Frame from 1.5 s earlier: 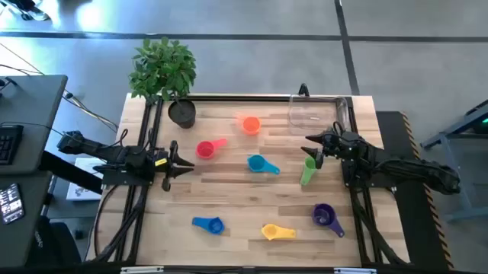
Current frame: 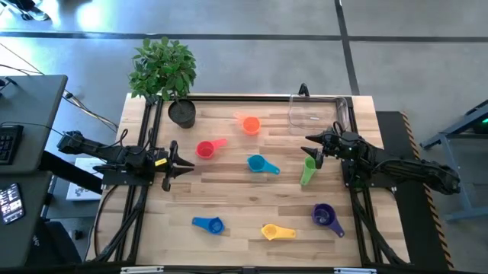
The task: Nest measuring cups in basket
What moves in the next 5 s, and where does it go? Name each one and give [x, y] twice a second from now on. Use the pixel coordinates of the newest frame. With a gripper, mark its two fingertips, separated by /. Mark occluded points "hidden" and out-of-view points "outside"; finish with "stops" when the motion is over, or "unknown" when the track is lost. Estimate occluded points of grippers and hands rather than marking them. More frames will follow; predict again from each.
robot's left gripper: [195, 167]/[194, 170] [195, 167]/[194, 170] [195, 167]/[194, 170] [195, 167]/[194, 170] [195, 167]/[194, 169] [195, 165]/[195, 168] [195, 165]/[195, 167] [195, 165]/[195, 168] [195, 164]/[194, 166] [194, 158]/[193, 160] [188, 142]/[187, 145]

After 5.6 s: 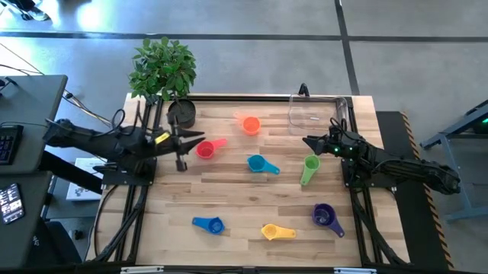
robot's left gripper: [206, 133]/[207, 137] [218, 122]/[219, 126] [218, 113]/[219, 118] [236, 108]/[238, 117] [254, 117]/[254, 124] [258, 117]/[258, 124] [256, 127]/[256, 133] [254, 131]/[254, 136] [251, 130]/[251, 136] [250, 133]/[250, 134] [252, 140]/[252, 140]
robot's right gripper: [303, 138]/[307, 137] [303, 138]/[307, 137] [303, 138]/[306, 137] [303, 134]/[307, 134] [311, 121]/[311, 119] [313, 109]/[318, 104] [303, 109]/[310, 105] [299, 112]/[306, 107] stops

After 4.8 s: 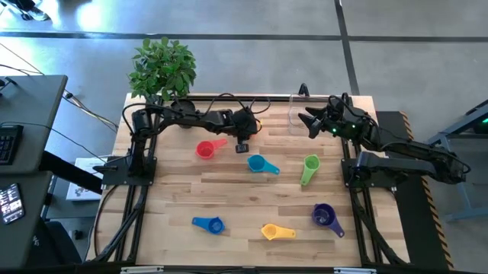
orange measuring cup: [246, 125] [249, 130] [249, 136] [245, 150] [244, 162] [247, 171] [248, 182] [247, 189] stops
robot's left gripper: [251, 136]/[251, 136] [255, 142]/[255, 142] [254, 148]/[254, 148] [248, 164]/[248, 164] [248, 173]/[248, 173] [253, 181]/[254, 181] [256, 191]/[256, 191] [254, 196]/[254, 197] stops
robot's right gripper: [298, 114]/[305, 108] [297, 115]/[302, 109] [302, 110]/[302, 103] [322, 107]/[316, 99] [292, 122]/[294, 115] [287, 132]/[293, 124] [289, 134]/[295, 126] [288, 137]/[294, 128] [288, 139]/[294, 130] stops

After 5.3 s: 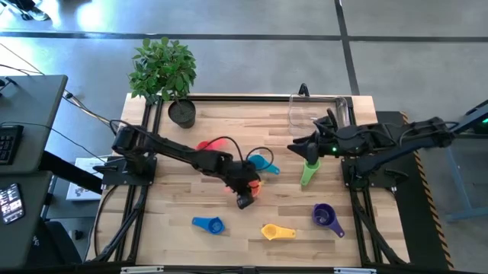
orange measuring cup: [246, 188] [246, 188] [246, 188] [246, 188] [246, 188] [246, 188] [246, 188] [246, 189] [246, 194] [253, 200] [279, 201]
robot's left gripper: [251, 196]/[252, 198] [244, 189]/[244, 190] [224, 175]/[224, 177] [214, 172]/[215, 174] stops
robot's right gripper: [288, 147]/[293, 142] [278, 173]/[286, 170] [266, 193]/[275, 193] [260, 197]/[270, 199] [253, 193]/[262, 197] [251, 189]/[261, 192] [252, 188]/[262, 191] [255, 189]/[260, 191] [257, 192]/[257, 192] [258, 191]/[258, 191] [283, 186]/[283, 186]

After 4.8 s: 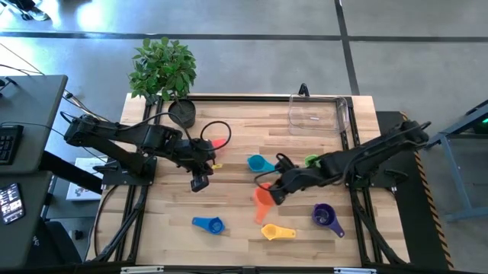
orange measuring cup: [263, 201] [302, 202] [326, 212] [328, 216] [329, 219] stops
robot's right gripper: [270, 187]/[270, 187] [300, 186]/[300, 186] [315, 197]/[315, 196] [319, 204]/[319, 204] [322, 205]/[322, 205] [320, 204]/[320, 204] [320, 205]/[320, 205] [321, 207]/[321, 207] stops

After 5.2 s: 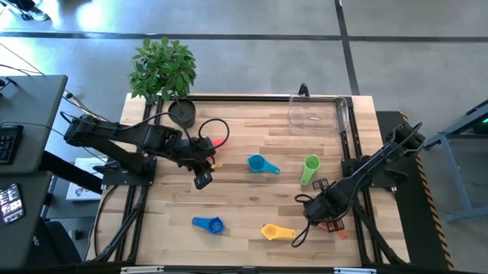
orange measuring cup: [328, 221] [328, 221] [329, 221] [329, 221] [329, 221] [329, 221] [327, 223] [322, 223] [302, 213] [287, 203] [285, 199]
purple measuring cup: [326, 218] [326, 218] [326, 218] [326, 218] [326, 218] [328, 220] [326, 222] [321, 221] [302, 212] [287, 202] [285, 197]
robot's right gripper: [324, 210]/[323, 208] [324, 211]/[322, 205] [323, 214]/[325, 209] [328, 211]/[329, 206] [326, 210]/[326, 204] [324, 212]/[323, 206] [326, 211]/[326, 209] [322, 209]/[322, 208] [308, 198]/[308, 198] [294, 191]/[294, 191] [293, 189]/[294, 188]

